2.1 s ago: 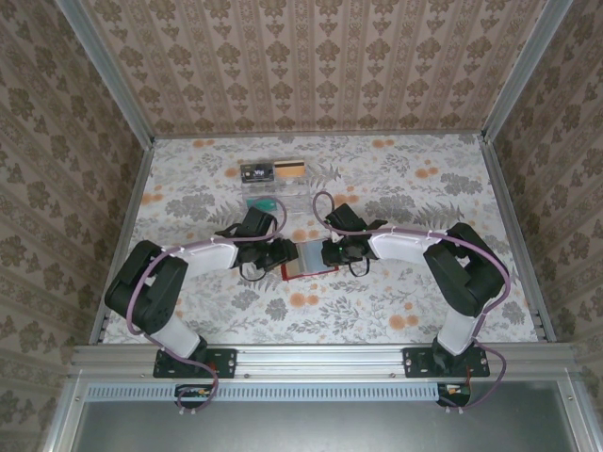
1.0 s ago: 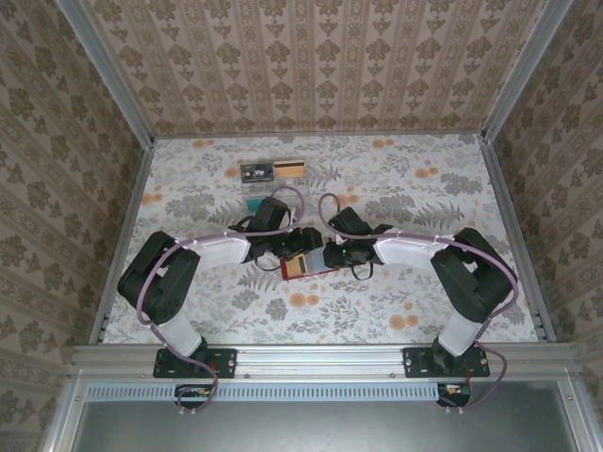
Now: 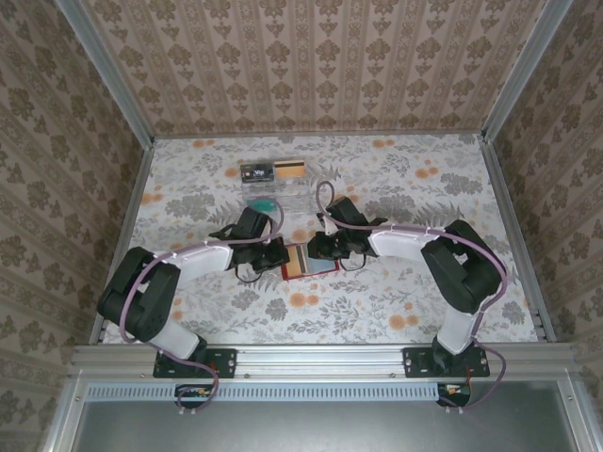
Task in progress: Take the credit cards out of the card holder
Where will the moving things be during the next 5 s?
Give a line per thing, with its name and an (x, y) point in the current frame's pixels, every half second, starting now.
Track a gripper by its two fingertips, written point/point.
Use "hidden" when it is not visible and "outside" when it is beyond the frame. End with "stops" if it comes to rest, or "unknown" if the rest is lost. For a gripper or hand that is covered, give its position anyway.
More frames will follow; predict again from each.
orange card with black stripe: (297, 260) (298, 259) (299, 259) (301, 259) (304, 258) (308, 257) (319, 249) (327, 232) (326, 222) (324, 221) (309, 206)
robot's left gripper: (287, 260)/(287, 260) (289, 263)/(289, 263) (288, 263)/(288, 263) (288, 264)/(288, 264) (288, 264)/(288, 264) (289, 264)/(289, 264) (288, 264)/(288, 264) (299, 232)/(306, 226) (314, 220)/(317, 216) (318, 218)/(318, 218) (308, 204)/(308, 204)
robot's right gripper: (308, 254)/(312, 254) (305, 259)/(308, 260) (307, 259)/(308, 259) (310, 259)/(310, 259) (306, 257)/(310, 258) (311, 258)/(311, 258) (327, 251)/(327, 251) (337, 230)/(337, 230) (333, 222)/(333, 222) (329, 222)/(336, 227) (339, 213)/(354, 223)

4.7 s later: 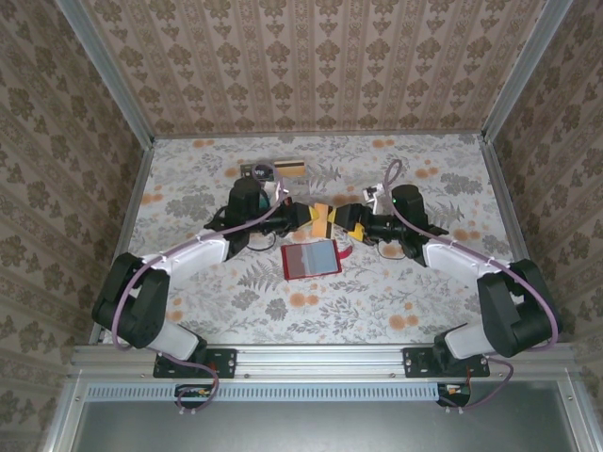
orange card with black stripe: (323, 221) (300, 196) (285, 186) hidden hidden hidden hidden hidden hidden hidden (289, 168)
robot's left gripper: (316, 216)/(316, 216) (297, 203)/(297, 203) (283, 184)/(283, 184) (285, 176)/(285, 176) (292, 169)/(292, 169) (293, 172)/(293, 173) (292, 165)/(293, 172) (286, 153)/(288, 165) (285, 154)/(288, 168) (271, 122)/(292, 152) (232, 174)/(267, 190)
robot's right gripper: (330, 218)/(343, 229) (344, 212)/(361, 220) (351, 208)/(369, 217) (352, 209)/(370, 218) (352, 209)/(370, 219) (352, 208)/(370, 219) (352, 208)/(370, 219) (352, 206)/(369, 217) (352, 206)/(369, 217) (348, 214)/(368, 224) (360, 218)/(387, 225)

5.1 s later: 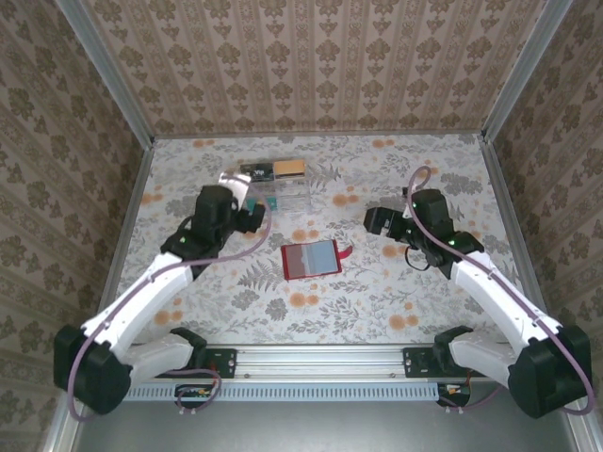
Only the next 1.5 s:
robot's left gripper: (221, 190)/(256, 202) (166, 237)/(201, 232) (177, 222)/(209, 219) (181, 216)/(213, 215)
robot's right gripper: (369, 217)/(398, 224) (413, 221)/(449, 226) (413, 208)/(446, 212) (406, 208)/(439, 210)

